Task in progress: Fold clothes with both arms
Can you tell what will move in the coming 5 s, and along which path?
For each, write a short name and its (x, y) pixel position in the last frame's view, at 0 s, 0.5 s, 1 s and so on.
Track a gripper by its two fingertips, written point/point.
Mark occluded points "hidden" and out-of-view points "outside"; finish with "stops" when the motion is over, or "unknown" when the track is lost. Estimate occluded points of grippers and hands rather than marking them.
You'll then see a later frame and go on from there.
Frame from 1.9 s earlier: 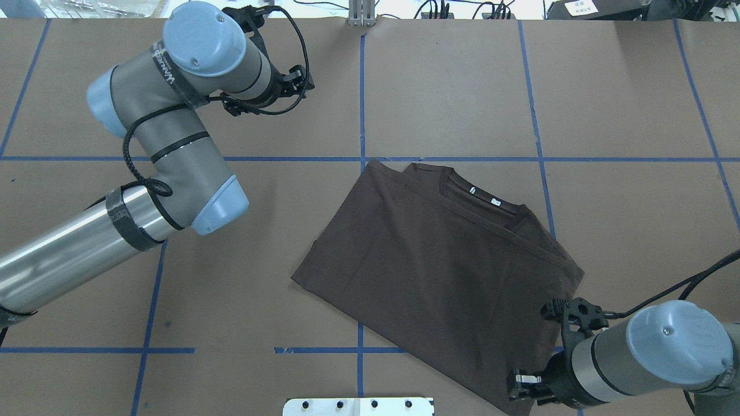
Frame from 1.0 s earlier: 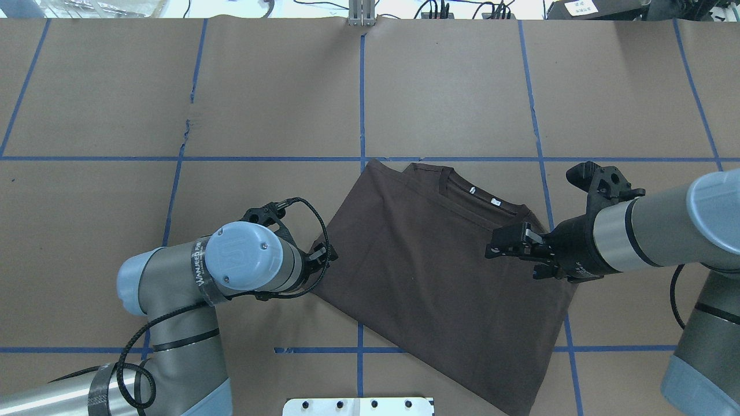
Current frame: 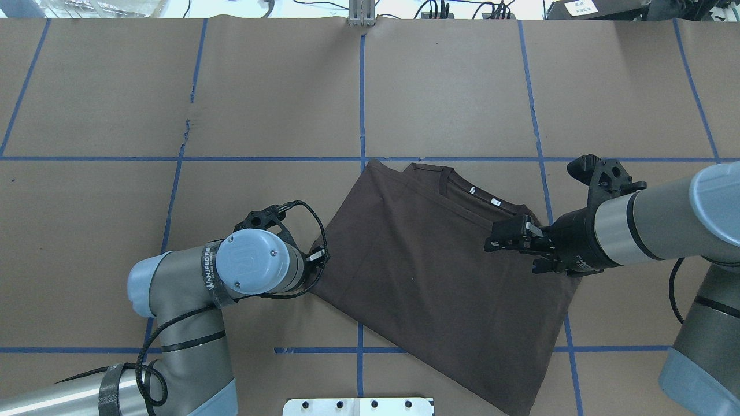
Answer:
dark brown T-shirt: (447, 275) (441, 272) (419, 256) (370, 217) (349, 196) stops
robot's left gripper: (292, 279)/(316, 266) (306, 272)/(307, 271) (279, 217)/(280, 216) (264, 121)/(265, 121) (285, 85)/(286, 84) (270, 84)/(296, 78) (240, 122)/(279, 112) (237, 218)/(274, 196) (254, 283)/(286, 256) (257, 299)/(287, 273) (262, 301)/(289, 278)
robot's right gripper: (487, 246)/(531, 266) (491, 244)/(534, 264) (491, 244)/(535, 264) (490, 242)/(534, 263) (488, 240)/(531, 260) (485, 235)/(528, 255) (480, 229)/(522, 249) (477, 225)/(519, 246) stops

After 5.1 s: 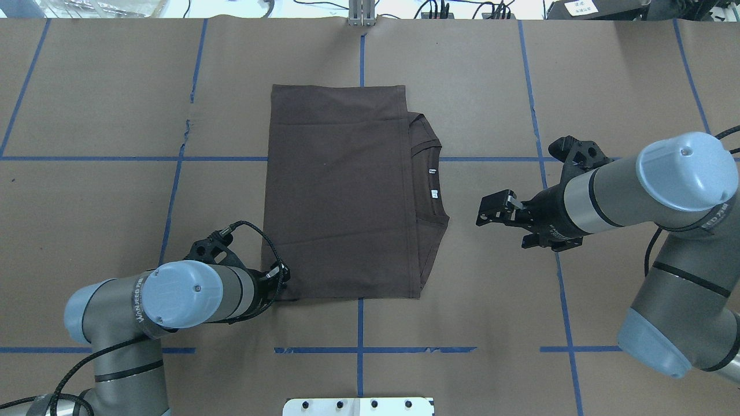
robot's left gripper: (265, 299)/(286, 280) (276, 291)/(277, 290) stops
robot's right gripper: (479, 222)/(521, 242) (478, 224)/(520, 244) (458, 239)/(500, 259) (421, 253)/(464, 272) (412, 268)/(453, 286) (401, 272)/(441, 292) (403, 278)/(443, 298) (407, 283)/(437, 299) (409, 285)/(433, 297) (408, 285)/(430, 297) (414, 286)/(420, 289)

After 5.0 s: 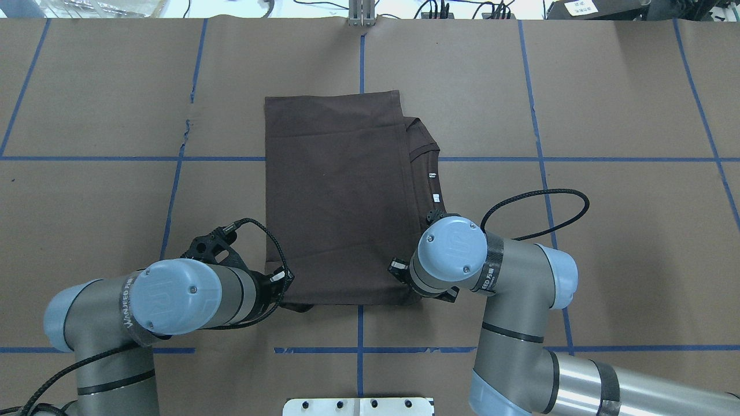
dark brown T-shirt: (348, 201) (348, 202) (347, 228) (344, 261) (343, 244) (343, 222) (343, 205) (343, 192) stops
robot's left gripper: (279, 294)/(280, 293) (280, 294)/(281, 293) (278, 330)/(279, 329) (277, 370)/(278, 369) (269, 307)/(270, 306) (256, 226)/(257, 225) (260, 188)/(261, 187) (249, 139)/(259, 134) (204, 101)/(242, 84) (150, 85)/(193, 77) (12, 57)/(61, 67)
robot's right gripper: (414, 286)/(420, 289) (411, 282)/(413, 283) (417, 297)/(420, 298) (418, 322)/(420, 323) (412, 264)/(414, 266) (393, 189)/(395, 190) (380, 152)/(382, 153) (375, 120)/(382, 125) (387, 76)/(420, 98) (471, 70)/(513, 78) (622, 79)/(666, 75)

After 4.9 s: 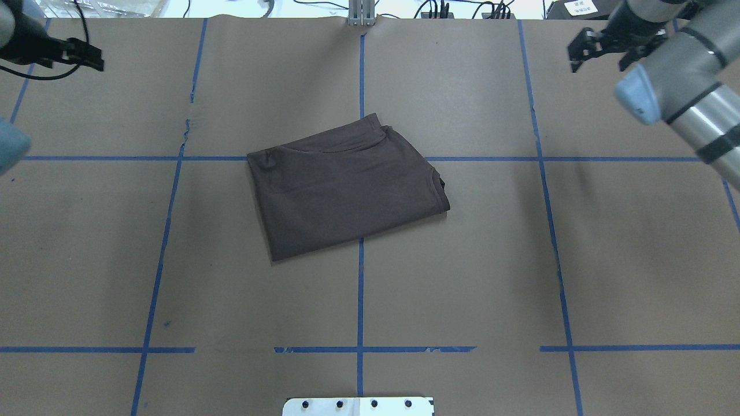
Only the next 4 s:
robot's left gripper: (52, 63)/(99, 67) outside outside outside outside outside outside outside outside
robot's right gripper: (578, 72)/(622, 70) (732, 99)/outside outside outside outside outside outside outside outside

